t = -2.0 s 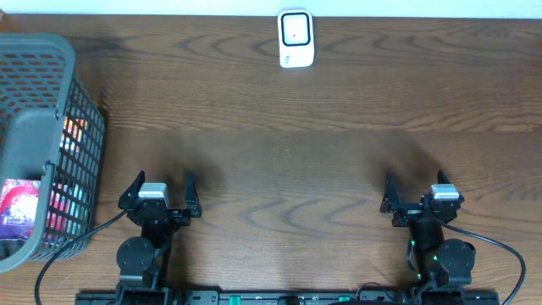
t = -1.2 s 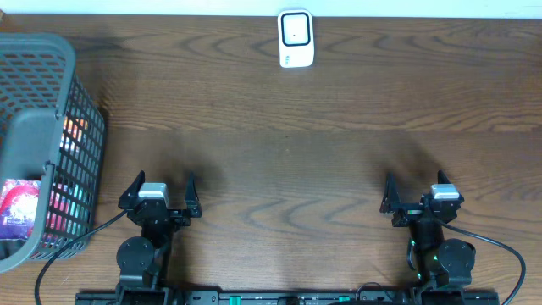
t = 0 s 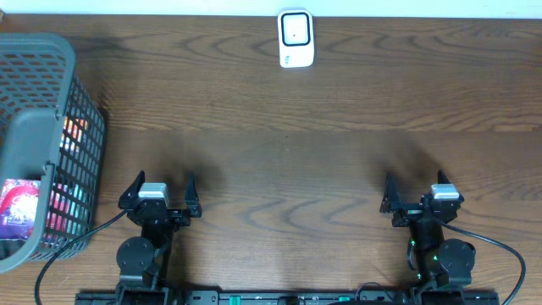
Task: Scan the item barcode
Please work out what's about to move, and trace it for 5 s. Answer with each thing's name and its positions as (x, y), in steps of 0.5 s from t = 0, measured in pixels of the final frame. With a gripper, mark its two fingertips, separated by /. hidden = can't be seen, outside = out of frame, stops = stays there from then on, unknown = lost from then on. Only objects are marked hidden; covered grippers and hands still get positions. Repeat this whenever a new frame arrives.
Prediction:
left gripper: (142, 171)/(191, 172) (142, 171)/(191, 172) (146, 171)/(193, 172) (182, 167)/(224, 188) (163, 146)/(216, 174) (47, 63)/(148, 75) (0, 45)/(67, 47) (3, 79)/(32, 79) (7, 118)/(33, 119) (12, 157)/(35, 160) (17, 182)/(44, 186)

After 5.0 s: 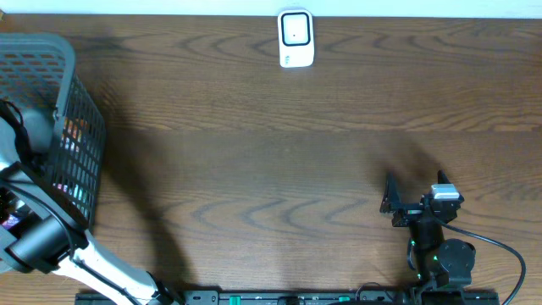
pink and purple packet: (32, 209) (31, 208) (7, 168) (64, 47) (254, 88) (288, 129) stops
left gripper: (17, 182)/(44, 186) (19, 186)/(36, 191) (0, 152)/(4, 159) (51, 47)/(66, 53) (258, 85)/(268, 93) (285, 123)/(301, 129) (125, 61)/(149, 78) (3, 99)/(20, 105) (16, 154)/(37, 158) (14, 145)/(34, 148) (19, 156)/(41, 158)

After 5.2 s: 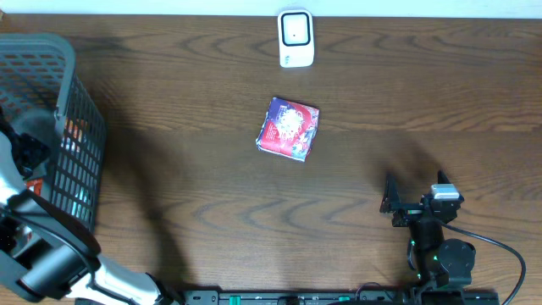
red-orange snack bar: (36, 210) hidden hidden hidden (40, 118) (129, 76) (186, 90) (214, 109) (235, 124) stops
left gripper: (21, 161)/(44, 163) (19, 191)/(46, 191) (27, 198)/(42, 198) (31, 201)/(39, 201) outside (124, 80)/(137, 77) (182, 87)/(195, 87) (210, 97)/(223, 98) (224, 104)/(240, 105) (172, 77)/(196, 81) (37, 68)/(54, 76)

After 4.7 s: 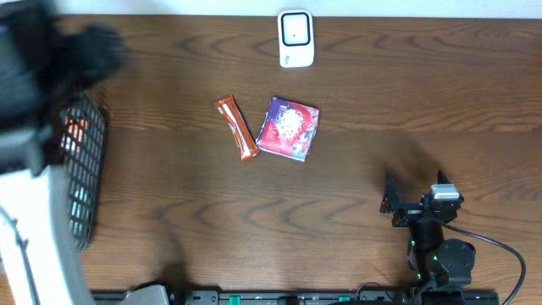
small orange and white packet: (73, 134) (73, 134) (73, 134) (73, 134) (71, 132) (41, 129) (12, 51) (164, 56) (230, 86) (254, 116) (252, 118)
left gripper: (93, 42)/(120, 53) (0, 85)/(10, 91) (34, 106)/(49, 127) (51, 114)/(58, 142) (64, 123)/(68, 137) (34, 119)/(39, 132) (2, 54)/(10, 64) (156, 58)/(165, 71) (225, 80)/(233, 91) (243, 106)/(259, 109) (192, 80)/(213, 85)

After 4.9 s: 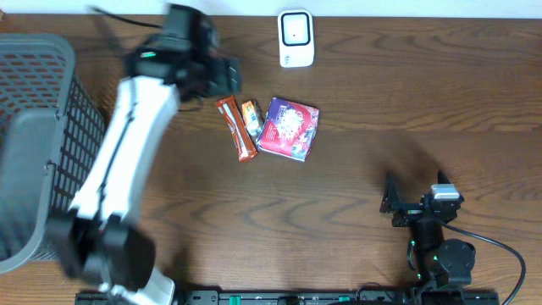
teal packet: hidden hidden (75, 206) (75, 206) (75, 206) (75, 206) (76, 206) (76, 206) (59, 191) (31, 167) (116, 126)
left gripper: (216, 80)/(237, 83) (94, 77)/(119, 92) (17, 92)/(41, 109) (13, 134)/(34, 138) (23, 164)/(42, 161) (37, 185)/(58, 173) (53, 202)/(71, 186) (63, 204)/(75, 193) (48, 185)/(57, 178) (19, 157)/(29, 151) (109, 116)/(120, 112)

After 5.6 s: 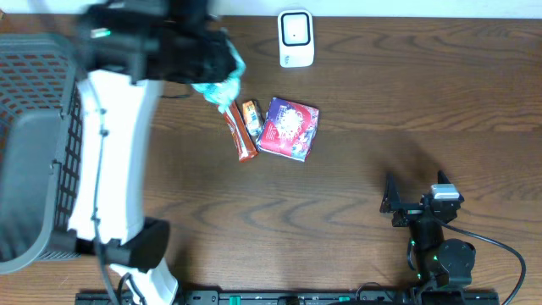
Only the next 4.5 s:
pink and purple packet: (288, 129) (288, 129) (288, 129) (288, 129) (288, 129) (288, 129) (288, 129) (288, 129) (288, 130) (308, 122)
teal packet: (219, 77) (212, 92) (205, 106) (202, 112) stops
left gripper: (218, 66)/(230, 64) (203, 70)/(219, 67) (188, 75)/(208, 69) (179, 75)/(199, 68) stops
right gripper: (390, 173)/(440, 170) (390, 173)/(440, 170) (390, 173)/(440, 170) (381, 174)/(428, 166) (388, 177)/(432, 155) (370, 149)/(409, 136) (337, 128)/(366, 126) (311, 125)/(329, 124) (300, 134)/(313, 130) (314, 133)/(321, 129)

